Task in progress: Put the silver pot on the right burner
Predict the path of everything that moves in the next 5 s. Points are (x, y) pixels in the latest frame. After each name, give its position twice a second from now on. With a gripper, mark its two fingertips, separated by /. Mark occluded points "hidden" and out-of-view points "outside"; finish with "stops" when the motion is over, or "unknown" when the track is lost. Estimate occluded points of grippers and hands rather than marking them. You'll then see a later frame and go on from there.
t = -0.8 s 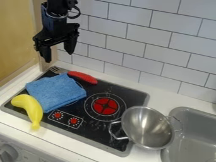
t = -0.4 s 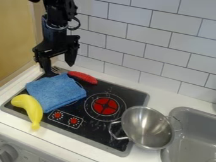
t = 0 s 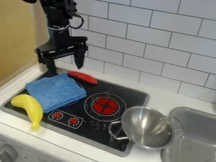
silver pot: (147, 128) (147, 128) (147, 128) (147, 128) (147, 128) (146, 125) (146, 124) (142, 115) (133, 91) (132, 87) (130, 86)
black robot gripper: (55, 75)/(79, 69) (69, 85)/(96, 80) (84, 95)/(113, 91) (99, 108)/(129, 105) (107, 128)/(135, 126) (120, 129)/(128, 128) (123, 127)/(128, 127) (119, 117)/(123, 117) (113, 94)/(117, 94) (113, 91)/(117, 90) (112, 90)/(116, 89)

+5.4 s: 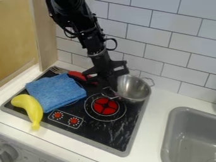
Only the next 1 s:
black robot gripper: (112, 93)/(116, 92) (103, 90)/(119, 89) (97, 81)/(119, 78)

